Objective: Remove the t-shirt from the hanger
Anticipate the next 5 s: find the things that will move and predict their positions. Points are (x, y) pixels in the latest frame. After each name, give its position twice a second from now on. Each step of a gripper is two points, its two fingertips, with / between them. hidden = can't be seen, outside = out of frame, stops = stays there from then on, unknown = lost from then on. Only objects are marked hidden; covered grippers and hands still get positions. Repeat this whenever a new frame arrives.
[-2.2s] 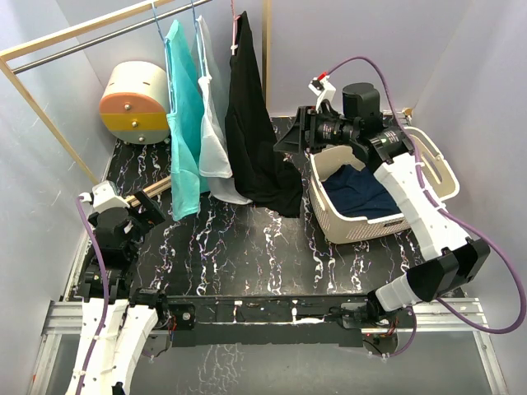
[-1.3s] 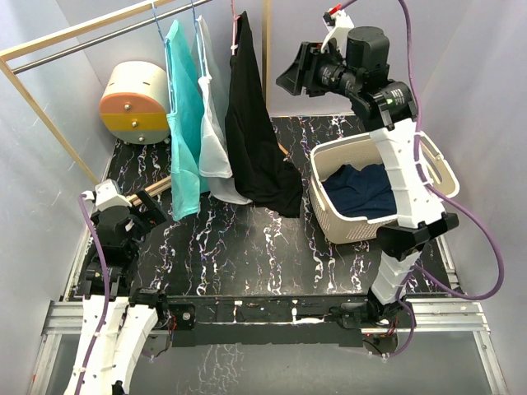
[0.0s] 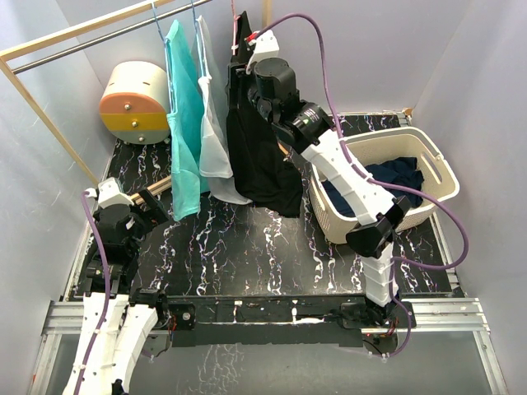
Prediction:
black t-shirt: (259, 142) (259, 133) (260, 124) (264, 126) (276, 131) (288, 136) (285, 190) (268, 236) (259, 232) (251, 229) (249, 232)
pink wire hanger: (236, 39) (241, 40) (246, 40) (254, 43) (271, 58) (287, 72) (279, 140) (254, 198) (242, 188) (232, 180) (229, 185)
robot's left gripper: (131, 214)/(158, 201) (131, 214)/(158, 201) (131, 214)/(158, 201) (132, 213)/(158, 201) (134, 212)/(160, 200) (151, 200)/(177, 195) (166, 139)/(186, 164) (208, 127)/(207, 149) (220, 151)/(215, 175) (240, 152)/(238, 163) (239, 163)/(239, 163)
robot's right gripper: (227, 89)/(245, 85) (245, 86)/(254, 85) (262, 79)/(264, 79) (260, 78)/(261, 78) (265, 63)/(266, 63) (301, 105)/(302, 105) (324, 192)/(325, 191) (314, 230)/(314, 229) (291, 209)/(291, 209) (289, 210)/(289, 210) (291, 221)/(293, 212)

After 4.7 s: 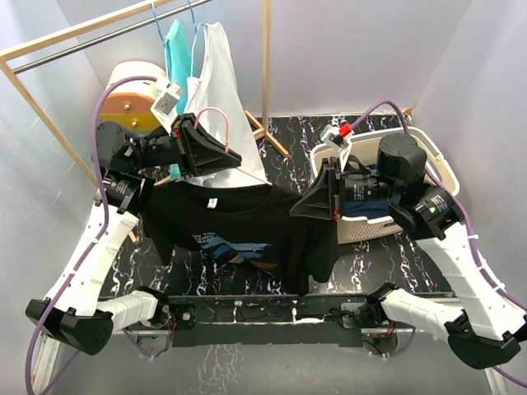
black t-shirt: (249, 230) (250, 235) (253, 235) (259, 235) (271, 238) (256, 245) (241, 249) stops
pink wire hanger: (231, 182) (228, 187) (224, 194) (224, 203) (229, 212) (230, 207) (242, 204) (248, 206) (254, 204) (273, 202) (283, 167)
robot's left gripper: (241, 159)/(241, 159) (235, 163)/(235, 163) (233, 167)/(233, 167) (215, 198)/(215, 198) (207, 201)/(207, 201) (212, 192)/(212, 192) (232, 179)/(232, 179) (236, 188)/(236, 188) (238, 182)/(238, 183) (224, 165)/(233, 178) (195, 169)/(210, 179)
robot's right gripper: (289, 210)/(289, 210) (303, 234)/(306, 222) (326, 212)/(326, 212) (375, 182)/(376, 182) (377, 185)/(378, 185) (335, 198)/(339, 197) (315, 220)/(321, 210) (298, 210)/(303, 197) (286, 202)/(287, 201) (311, 212)/(311, 211) (315, 181)/(316, 181)

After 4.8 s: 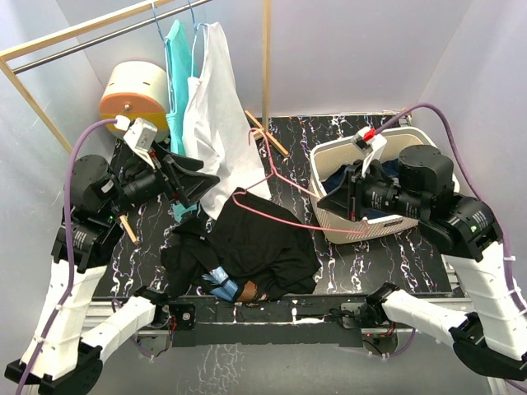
black t-shirt: (243, 252) (243, 252) (243, 252) (243, 252) (243, 252) (243, 252) (243, 252) (243, 252) (243, 251) (247, 240) (301, 163)
pink wire hanger: (288, 193) (272, 116) (261, 50) (254, 42) (249, 41) (249, 44) (250, 45) (250, 45) (250, 45) (251, 45) (255, 43)
robot's left gripper: (204, 162)/(217, 174) (179, 188)/(194, 196) (160, 213)/(176, 216) (154, 217)/(170, 217) (149, 216)/(166, 214) (148, 218)/(165, 214) (148, 219)/(165, 214) (146, 220)/(163, 214) stops
robot's right gripper: (317, 200)/(318, 200) (292, 124)/(293, 124) (275, 59)/(276, 59) (258, 58)/(259, 57) (248, 63)/(271, 60) (268, 143)/(288, 135) (241, 270)/(258, 252) (227, 277)/(242, 252) (218, 282)/(230, 258) (234, 253)/(234, 252) (298, 128)/(299, 128)

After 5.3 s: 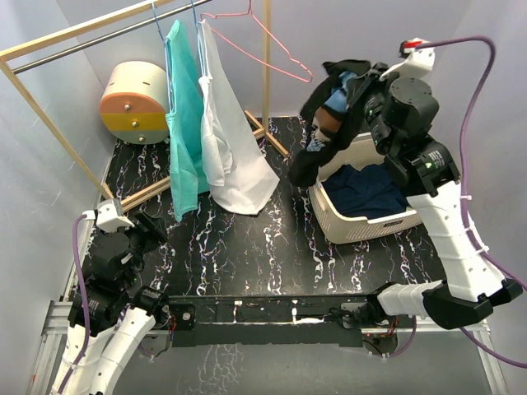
black t-shirt: (333, 117) (363, 130) (397, 133) (380, 161) (361, 185) stops
pink wire hanger: (258, 41) (250, 44) (248, 45) (249, 45) (250, 45) (250, 45) (250, 45) (250, 45) (250, 45) (248, 45) (246, 44)
white t-shirt: (231, 144) (231, 144) (231, 144) (231, 144) (231, 144) (231, 144) (231, 144) (231, 144) (231, 140) (229, 123) (230, 116)
robot's right gripper: (352, 81)/(353, 81) (405, 70)/(407, 71) (460, 50)/(462, 52) (392, 95)/(394, 96) (355, 181)/(357, 181) (340, 164)/(357, 168) (242, 109)/(269, 100) (204, 102)/(230, 93) (196, 98)/(216, 91) (219, 91)/(220, 90) (226, 82)/(227, 82)

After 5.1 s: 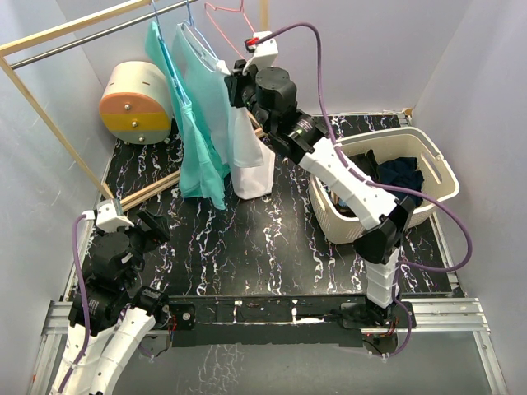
white t-shirt: (231, 114) (235, 109) (256, 127) (289, 170) (302, 229) (288, 257) (290, 259) (292, 259) (293, 258) (290, 257) (284, 254)
blue wire hanger: (207, 49) (212, 39) (239, 55) (269, 103) (267, 176) (255, 216) (257, 221) (259, 221) (261, 219) (258, 216) (251, 213)
teal t-shirt: (193, 126) (197, 131) (198, 135) stops
robot's left gripper: (141, 223)/(163, 214) (141, 223)/(163, 214) (141, 223)/(164, 214) (161, 202)/(185, 203) (209, 150)/(223, 171) (232, 168)/(228, 197) (226, 182)/(225, 212) (223, 182)/(228, 209) (214, 191)/(219, 222) (217, 189)/(219, 221) (231, 186)/(228, 198)
robot's right gripper: (228, 77)/(229, 77) (236, 57)/(237, 56) (267, 75)/(268, 75) (324, 131)/(325, 130) (322, 197)/(322, 196) (316, 215)/(316, 214) (316, 217)/(316, 216) (321, 214)/(322, 213) (322, 213)/(322, 212) (319, 212)/(320, 211) (308, 209)/(308, 208)

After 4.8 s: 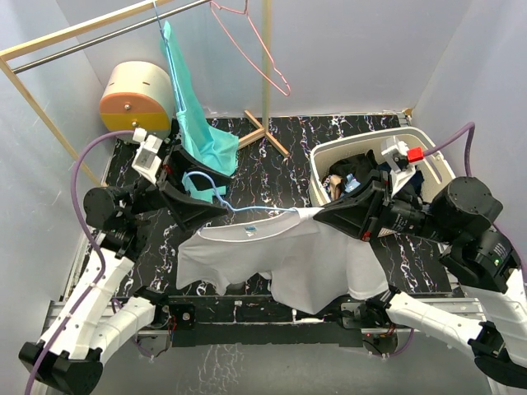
white t-shirt: (286, 255) (280, 253) (269, 258) (276, 255) (286, 251) (259, 264) (252, 274) (251, 274) (251, 273) (248, 270) (248, 270)
blue wire hanger: (254, 214) (246, 210) (235, 218) (238, 219) (245, 218) (246, 212) (252, 223) (256, 224) (263, 222) (292, 203) (288, 179)
robot's left gripper: (231, 180)/(227, 206) (226, 198)/(226, 198) (216, 206)/(216, 206) (215, 209)/(215, 209) (209, 214)/(209, 214) (222, 190)/(222, 190) (234, 206)/(234, 206) (233, 209)/(233, 209) (236, 199)/(236, 205) (210, 174)/(222, 184) (154, 190)/(173, 193)
robot's right gripper: (312, 211)/(312, 210) (304, 208)/(304, 207) (314, 235)/(318, 226) (333, 223)/(334, 222) (371, 201)/(372, 201) (326, 222)/(335, 215) (300, 224)/(306, 209) (279, 219)/(281, 213) (288, 221)/(288, 220) (315, 210)/(315, 209) (277, 156)/(278, 156)

